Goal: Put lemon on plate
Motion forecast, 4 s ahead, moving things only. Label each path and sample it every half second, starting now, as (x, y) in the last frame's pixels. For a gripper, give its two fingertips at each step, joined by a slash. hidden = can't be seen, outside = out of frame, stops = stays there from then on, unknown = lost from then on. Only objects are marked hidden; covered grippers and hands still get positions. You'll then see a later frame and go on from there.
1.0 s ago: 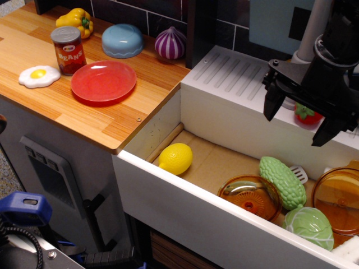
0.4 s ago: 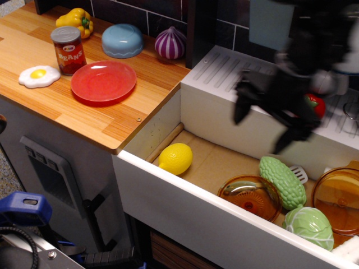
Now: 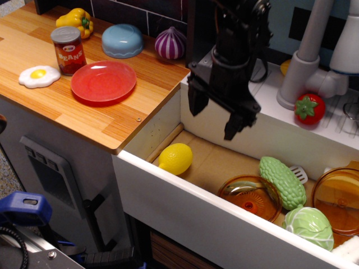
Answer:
yellow lemon: (176, 159) (176, 159) (176, 159) (190, 156) (194, 149) (194, 144) (192, 143) (191, 127) (185, 91)
black robot gripper: (194, 115)/(227, 140) (174, 141)/(205, 164) (168, 152)/(197, 175) (161, 157)/(189, 180) (162, 155)/(189, 176) (172, 147)/(195, 168) (177, 145)/(200, 166) (174, 129)/(198, 150) (164, 89)/(188, 118)

